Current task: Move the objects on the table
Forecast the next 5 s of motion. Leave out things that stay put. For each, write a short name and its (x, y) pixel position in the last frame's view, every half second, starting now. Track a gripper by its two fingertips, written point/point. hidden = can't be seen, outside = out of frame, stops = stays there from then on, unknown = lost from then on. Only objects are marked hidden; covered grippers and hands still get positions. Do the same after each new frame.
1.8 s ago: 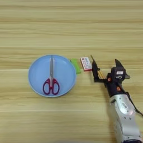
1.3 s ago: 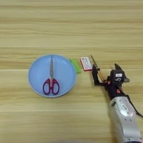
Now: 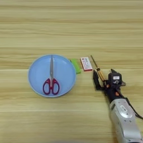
yellow-handled screwdriver: (98, 69) (99, 69) (100, 69) (101, 69) (105, 70) (113, 73) (117, 75) stops
black robot gripper: (94, 70)/(111, 69) (97, 70)/(108, 69) (99, 70)/(104, 69) (100, 70)/(104, 69) (105, 71)/(108, 70) (112, 74)/(116, 73) (116, 76)/(120, 75) (115, 77)/(122, 76) (111, 77)/(125, 77) (106, 77)/(126, 76) (106, 73)/(129, 72)

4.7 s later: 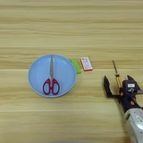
red and white staple box: (86, 64) (86, 64) (86, 64) (86, 64) (86, 64) (87, 64) (87, 64) (87, 64) (88, 63) (91, 66) (95, 69)
black robot gripper: (105, 76)/(128, 75) (102, 67)/(125, 66) (92, 55)/(115, 51) (82, 54)/(102, 49) (78, 57)/(97, 52) (79, 60)/(98, 55) (81, 60)/(99, 56) (80, 61)/(99, 56) (82, 60)/(95, 57) (85, 62)/(97, 60) (89, 65)/(101, 63)

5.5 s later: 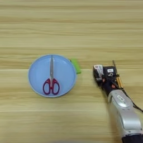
red and white staple box: (100, 72) (101, 73) (101, 74) stops
blue round plate: (52, 76) (52, 76) (52, 76) (52, 76) (52, 76) (52, 76) (52, 76) (52, 76) (47, 76) (41, 76) (40, 76)
red-handled scissors: (51, 76) (51, 76) (51, 76) (51, 76) (51, 76) (51, 76) (51, 76) (51, 76) (46, 76) (40, 77) (39, 77)
black robot gripper: (94, 68)/(105, 66) (93, 69)/(106, 67) (92, 70)/(107, 68) (90, 70)/(108, 69) (87, 70)/(107, 67) (86, 67)/(106, 64) (81, 69)/(101, 64) (77, 71)/(97, 65) (71, 71)/(90, 64) (66, 72)/(84, 64) (64, 71)/(83, 63)

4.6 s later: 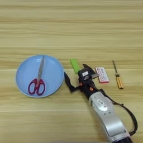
green stapler: (75, 66) (75, 66) (75, 66) (75, 66) (75, 66) (76, 65) (79, 61) (90, 59) (111, 62) (128, 66) (129, 73)
black robot gripper: (64, 72)/(83, 64) (64, 71)/(83, 63) (63, 70)/(81, 63) (66, 67)/(83, 62) (70, 66)/(79, 63) (72, 65)/(78, 62) (76, 60)/(82, 58) (86, 59)/(93, 56) (108, 61)/(115, 59) (124, 65)/(132, 64) (125, 71)/(133, 70)

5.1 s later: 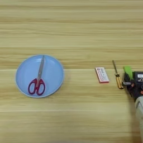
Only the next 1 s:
black robot gripper: (125, 72)/(133, 72) (124, 71)/(133, 71) (122, 71)/(135, 71)

